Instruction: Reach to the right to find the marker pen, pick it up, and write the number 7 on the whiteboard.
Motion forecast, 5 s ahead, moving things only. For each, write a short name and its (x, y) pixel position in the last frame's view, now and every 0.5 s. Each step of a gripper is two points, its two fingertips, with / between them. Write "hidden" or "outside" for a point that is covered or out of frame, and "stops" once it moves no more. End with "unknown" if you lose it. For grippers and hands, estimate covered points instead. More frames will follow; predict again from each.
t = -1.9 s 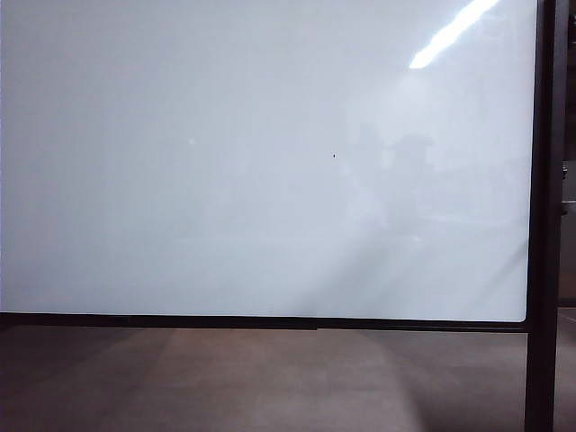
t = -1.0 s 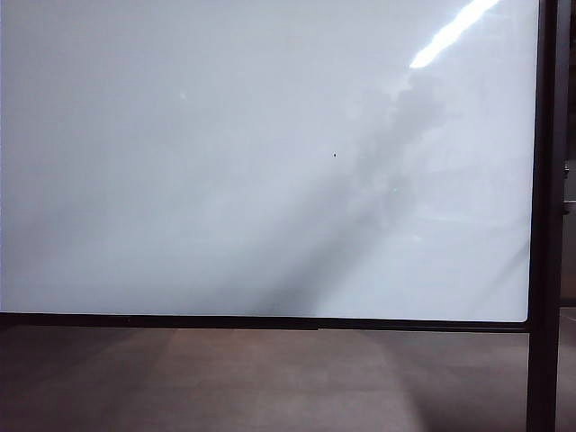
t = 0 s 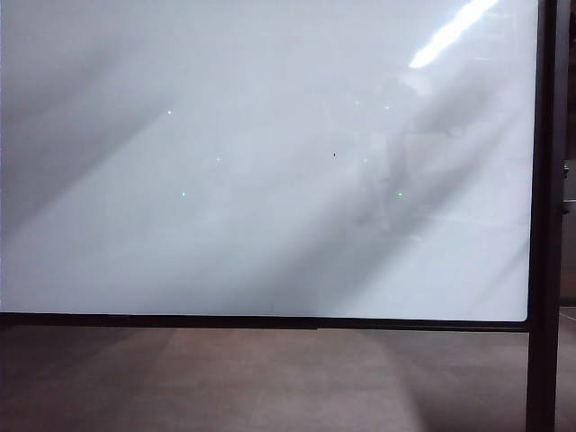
robot's right gripper: outside outside outside (561, 177)/outside (553, 191)/outside (555, 196)/outside (560, 204)/outside (558, 201)/(574, 202) (566, 197)/(572, 197) outside outside

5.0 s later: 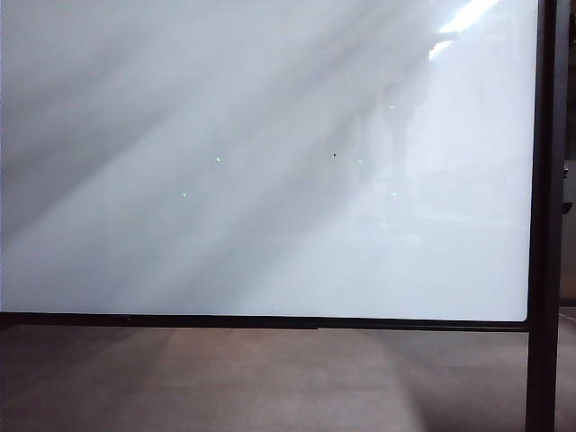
marker pen: hidden hidden (308, 3) (314, 32) (317, 53) (326, 50) (335, 51) (343, 61) (347, 81) (349, 90) (352, 80)
robot's right gripper: outside outside outside/(320, 1) (318, 27)/(324, 28) (316, 52)/(322, 53) (331, 44)/(337, 45) (343, 51)/(350, 52) (344, 58)/(351, 59) (345, 85)/(352, 85) (348, 108)/(355, 108) (350, 111)/(357, 111)

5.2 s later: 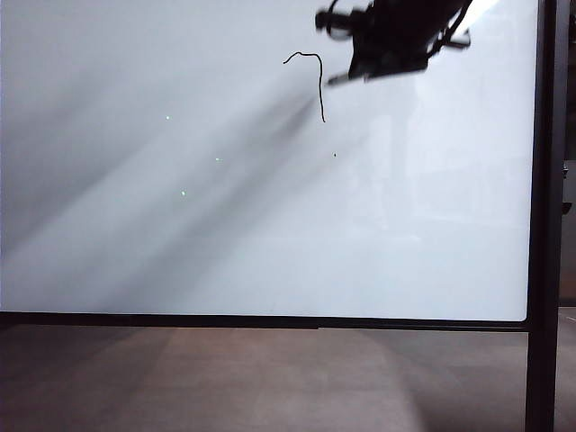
marker pen: (354, 76) hidden hidden (558, 10) (562, 28) (563, 31) (563, 31) (563, 31) (563, 31) (568, 51) (574, 76)
robot's left gripper: outside outside outside (68, 49)/(68, 49) (71, 66)/(71, 66) (65, 67)/(65, 67) outside outside stops
robot's right gripper: (350, 71)/(357, 72) outside outside outside outside outside outside outside outside outside outside

